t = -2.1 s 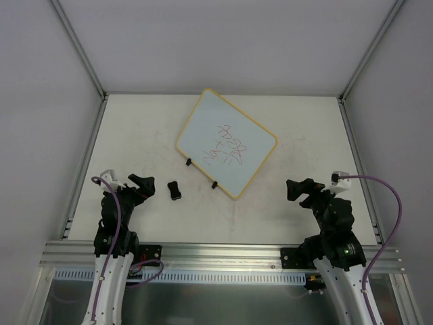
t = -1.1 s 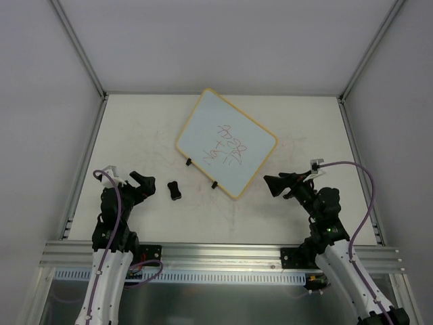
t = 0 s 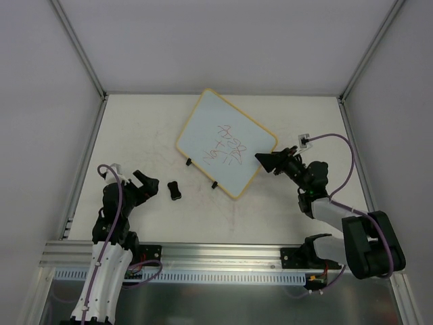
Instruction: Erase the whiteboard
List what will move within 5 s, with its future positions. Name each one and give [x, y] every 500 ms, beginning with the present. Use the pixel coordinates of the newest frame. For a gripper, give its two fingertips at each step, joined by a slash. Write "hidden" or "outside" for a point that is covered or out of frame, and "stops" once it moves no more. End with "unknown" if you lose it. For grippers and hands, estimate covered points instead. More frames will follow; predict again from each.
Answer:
black bone-shaped eraser: [175, 190] [175, 190] [175, 190] [175, 190] [175, 190] [175, 190] [174, 190] [173, 191] [175, 186] [181, 169] [198, 134]
left gripper: [136, 171]/[158, 181] [141, 169]/[164, 180] [159, 162]/[175, 182] [167, 152]/[178, 176] [176, 165]/[186, 183] [161, 194]/[186, 185] [162, 195]/[184, 188] [167, 192]/[180, 189] [169, 188]/[181, 184] [178, 170]/[184, 167] [195, 136]/[201, 133]
right gripper: [255, 155]/[267, 171] [252, 158]/[261, 169] [251, 158]/[255, 163] [250, 157]/[253, 160] stops

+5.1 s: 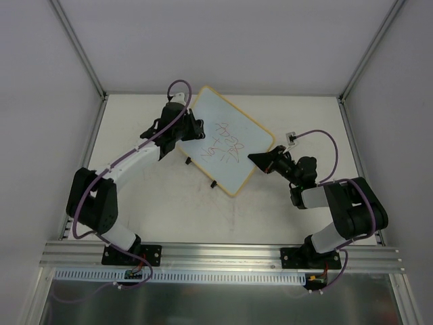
black bone-shaped eraser: [200, 129] [208, 122] [208, 124] [219, 126] [239, 132] [229, 126] [210, 117] [214, 118] [230, 120] [239, 130] [232, 133]
left gripper: [198, 131]/[204, 128] [206, 124]/[212, 121] [205, 125]/[211, 123] [217, 126]/[223, 126] [236, 131]/[242, 133] [226, 126]/[232, 127] [207, 118]/[213, 116] [211, 119]/[217, 117] [227, 119]/[233, 121] [236, 129]/[243, 132] [229, 132]/[235, 134]

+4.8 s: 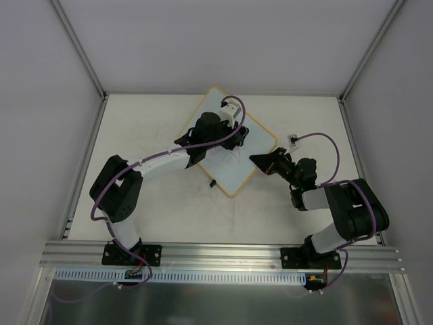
black bone-shaped eraser: [242, 136] [218, 129] [205, 126] [211, 129] [235, 141] [245, 148] [247, 147] [229, 137] [212, 131] [212, 133] [227, 142]
left gripper: [239, 135]/[246, 137] [215, 129]/[221, 130] [202, 127]/[208, 126] [208, 129]/[214, 130] [232, 140]/[238, 143] [242, 146]/[248, 150] [245, 145]/[250, 149] [226, 136]/[232, 138] [209, 131]/[215, 132] [209, 132]/[215, 133] [224, 141]/[230, 144]

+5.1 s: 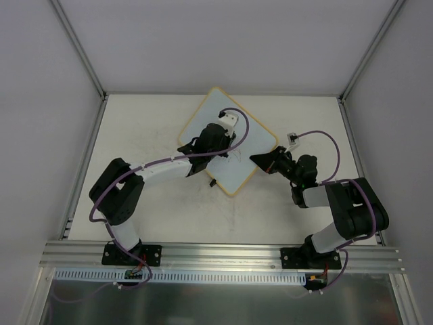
black bone-shaped eraser: [229, 144] [241, 159] [239, 156] [224, 147] [203, 143] [196, 146] [198, 147] [208, 157] [214, 158] [228, 162] [254, 176]
left gripper: [226, 142]/[232, 145] [239, 157]/[244, 161] [237, 154]/[242, 158] [221, 147]/[227, 148] [200, 144]/[206, 142] [193, 147]/[198, 144] [195, 149]/[200, 146] [206, 159]/[211, 156] [212, 159]/[217, 158] [225, 161]/[231, 163] [252, 174]/[257, 178]

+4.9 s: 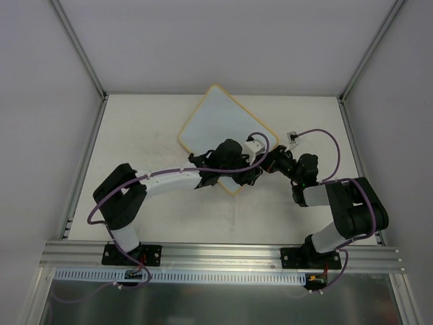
yellow-framed whiteboard: [228, 139] [221, 144] stops
black bone-shaped eraser: [254, 175] [254, 183] [254, 193] [221, 150] [230, 136] [242, 131] [237, 144] [234, 152] [242, 139] [222, 159] [209, 166]
left gripper: [252, 173]/[257, 177] [252, 181]/[257, 185] [252, 191]/[257, 195] [218, 149]/[224, 151] [227, 135]/[233, 138] [239, 129]/[245, 133] [234, 142]/[240, 146] [232, 150]/[237, 154] [240, 136]/[245, 141] [220, 157]/[225, 161] [206, 165]/[211, 167]

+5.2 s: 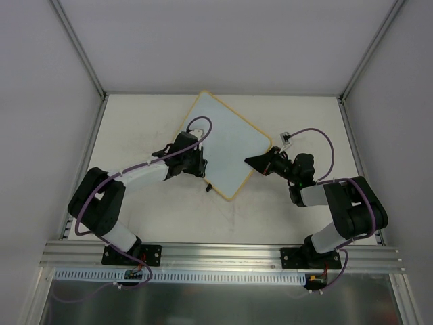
black bone-shaped eraser: [203, 168] [203, 164] [203, 151] [206, 141] [211, 146] [206, 148] [198, 151] [197, 151] [203, 152] [213, 155] [216, 154]
left gripper: [200, 167]/[206, 169] [201, 164]/[207, 164] [200, 152]/[206, 150] [203, 142]/[209, 140] [208, 146]/[213, 145] [203, 149]/[208, 147] [195, 153]/[201, 150] [194, 153]/[199, 150] [200, 154]/[206, 151] [210, 156]/[216, 154] [214, 154]/[220, 153]

